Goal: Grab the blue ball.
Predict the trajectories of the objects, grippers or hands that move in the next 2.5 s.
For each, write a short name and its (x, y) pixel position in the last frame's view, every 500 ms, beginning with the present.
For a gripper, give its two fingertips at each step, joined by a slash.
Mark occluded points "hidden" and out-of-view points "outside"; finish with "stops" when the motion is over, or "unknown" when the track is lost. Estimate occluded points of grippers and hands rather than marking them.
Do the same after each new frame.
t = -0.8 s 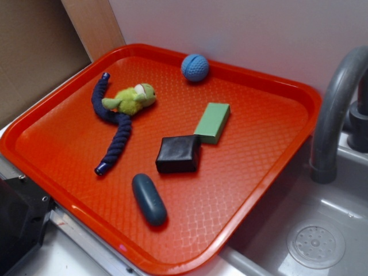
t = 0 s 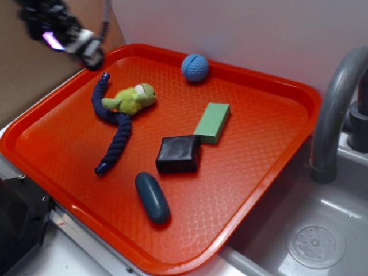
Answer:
blue dimpled ball: (195, 68) (195, 68) (195, 68) (186, 63) (143, 41) (100, 18)
robot's right gripper: (60, 45)/(88, 58) (116, 47)/(141, 57) (134, 50)/(158, 60) (181, 58)/(207, 65) (185, 67)/(205, 74) (114, 33)/(132, 39)

